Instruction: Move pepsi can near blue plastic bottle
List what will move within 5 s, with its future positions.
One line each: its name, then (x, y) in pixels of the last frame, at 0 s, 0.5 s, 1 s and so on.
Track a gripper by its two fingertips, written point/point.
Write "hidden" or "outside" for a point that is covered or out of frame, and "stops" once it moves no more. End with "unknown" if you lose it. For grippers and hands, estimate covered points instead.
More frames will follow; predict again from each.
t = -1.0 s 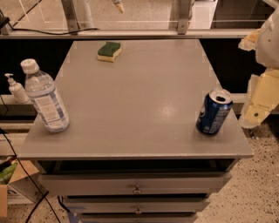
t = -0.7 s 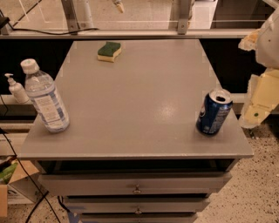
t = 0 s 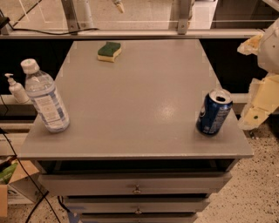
blue Pepsi can: (214, 112) (214, 112) (214, 112) (211, 111) (204, 108) (198, 106) (178, 103) (141, 105) (109, 108) (93, 110) (87, 109)
robot gripper with yellow fingers: (241, 127)/(238, 50) (234, 132)/(230, 61) (223, 128)/(219, 79) (213, 121)/(208, 92) (206, 117)/(202, 88) (199, 113)/(195, 85) (179, 111)/(175, 82) (142, 114)/(138, 83) (109, 117)/(107, 85) (92, 118)/(90, 87) (85, 118)/(84, 87)

